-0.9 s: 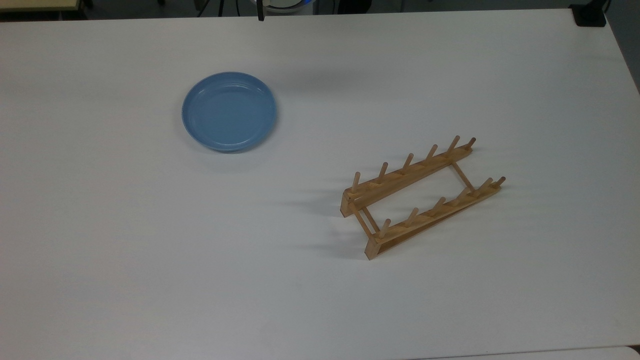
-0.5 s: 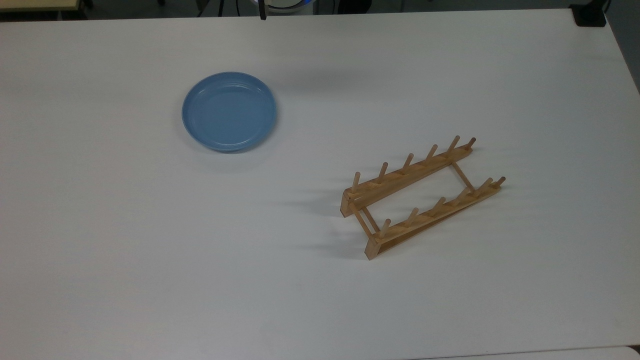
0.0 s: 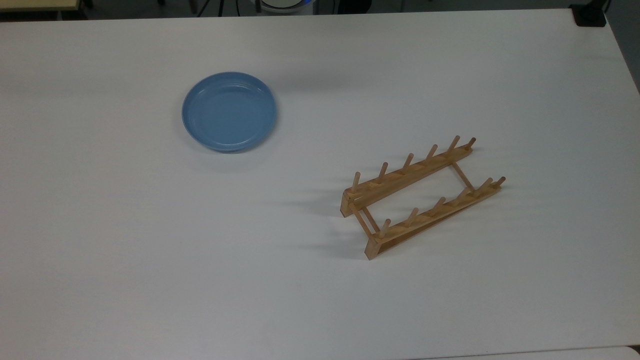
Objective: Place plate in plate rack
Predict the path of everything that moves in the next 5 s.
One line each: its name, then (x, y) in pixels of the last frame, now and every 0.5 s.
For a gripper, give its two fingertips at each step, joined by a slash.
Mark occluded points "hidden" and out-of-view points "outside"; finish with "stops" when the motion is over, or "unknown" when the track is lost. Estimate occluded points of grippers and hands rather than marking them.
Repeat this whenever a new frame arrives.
blue plate: (229, 112) (229, 112) (229, 112) (229, 112) (231, 114) (232, 119) (231, 114) (270, 111) (322, 124) (369, 153) (397, 165)
gripper: (197, 11)/(255, 11) (150, 40)/(203, 40) (139, 91)/(183, 91) (161, 109)/(197, 110) (186, 117)/(200, 118) (188, 117)/(193, 117) (183, 108)/(186, 108) (205, 101)/(209, 101) (269, 86)/(272, 88) (316, 101)/(320, 103) (359, 117)/(362, 119)

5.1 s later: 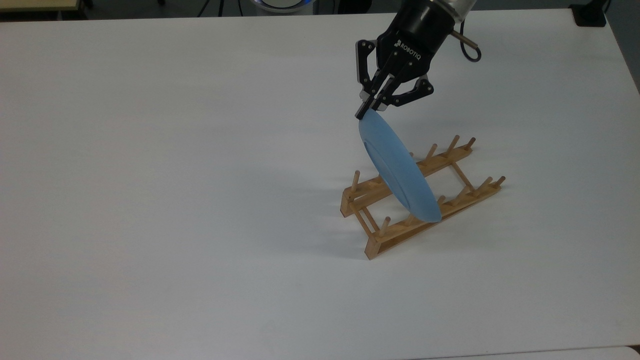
blue plate: (400, 166) (403, 172) (399, 174) (392, 177) (390, 183) (386, 189) stops
gripper: (359, 119)/(362, 121) (359, 129)/(362, 131) (357, 128)/(360, 130) (350, 128)/(353, 131) (353, 137)/(356, 139) (355, 145)/(362, 150) (340, 118)/(378, 144) (333, 32)/(387, 57) outside outside (200, 12)/(255, 23)

